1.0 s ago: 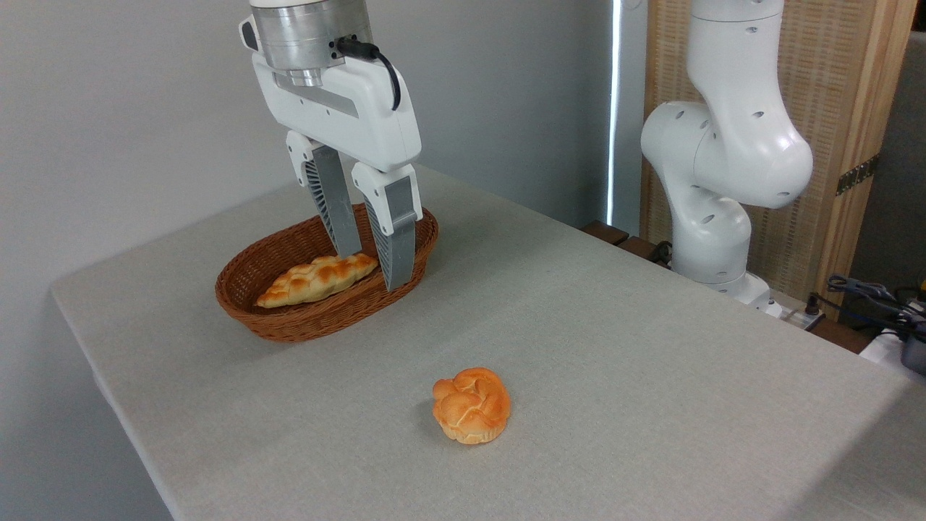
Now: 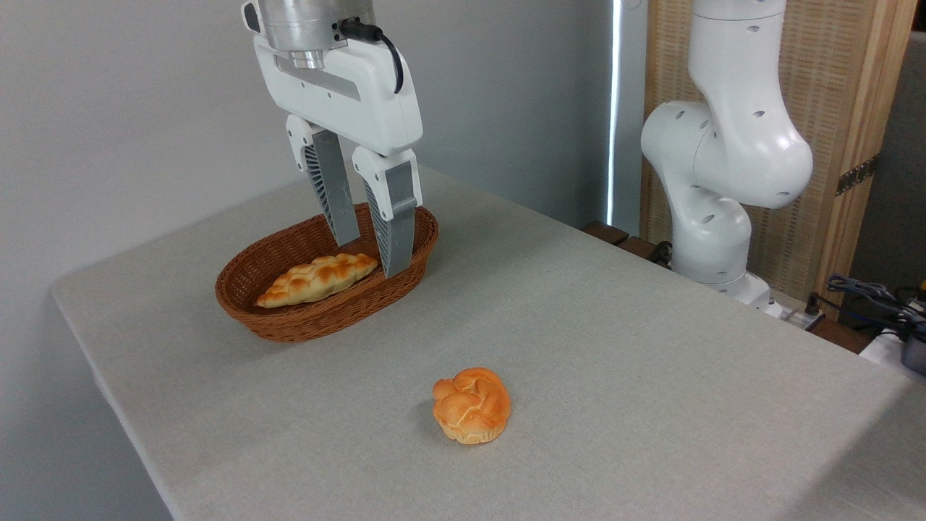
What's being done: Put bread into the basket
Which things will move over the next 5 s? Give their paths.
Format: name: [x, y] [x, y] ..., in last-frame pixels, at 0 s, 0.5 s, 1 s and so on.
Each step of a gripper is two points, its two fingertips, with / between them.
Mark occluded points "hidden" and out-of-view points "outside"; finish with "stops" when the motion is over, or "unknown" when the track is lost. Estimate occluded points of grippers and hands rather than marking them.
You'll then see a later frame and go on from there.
round knotted bread roll: [472, 405] [472, 405] [472, 405] [472, 405] [472, 405] [472, 405] [472, 406] [469, 406] [468, 404] [465, 403] [438, 356]
white gripper with grey fingers: [346, 243]/[395, 275] [372, 252]/[420, 282] [399, 292]/[447, 327] [417, 333]/[462, 372] [424, 355]/[468, 394] [445, 369]/[483, 406] [456, 378]/[489, 413] [466, 379]/[496, 416] [468, 379]/[497, 415] [468, 380]/[490, 409] [444, 335]/[463, 359]

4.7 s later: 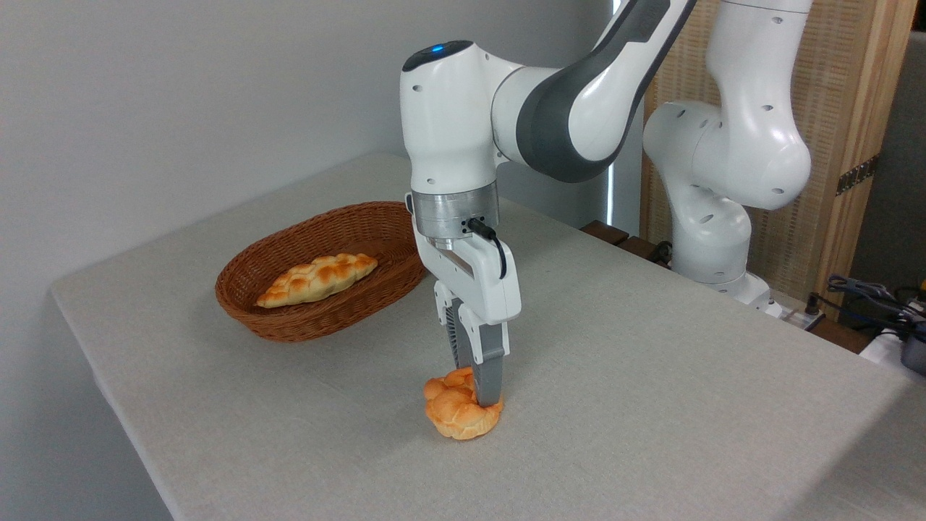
round knotted bread roll: [463, 402] [422, 326] [390, 258] [368, 208] [366, 209] [367, 221] [368, 233] stops
white gripper with grey fingers: [467, 381]/[486, 405] [428, 305]/[447, 328] [394, 238]/[414, 258] [370, 188]/[391, 207] [364, 191]/[389, 211] [356, 203]/[388, 226] [348, 215]/[387, 240] [350, 223]/[394, 249] [351, 232]/[398, 259] [347, 246]/[396, 272] [349, 247]/[396, 275]

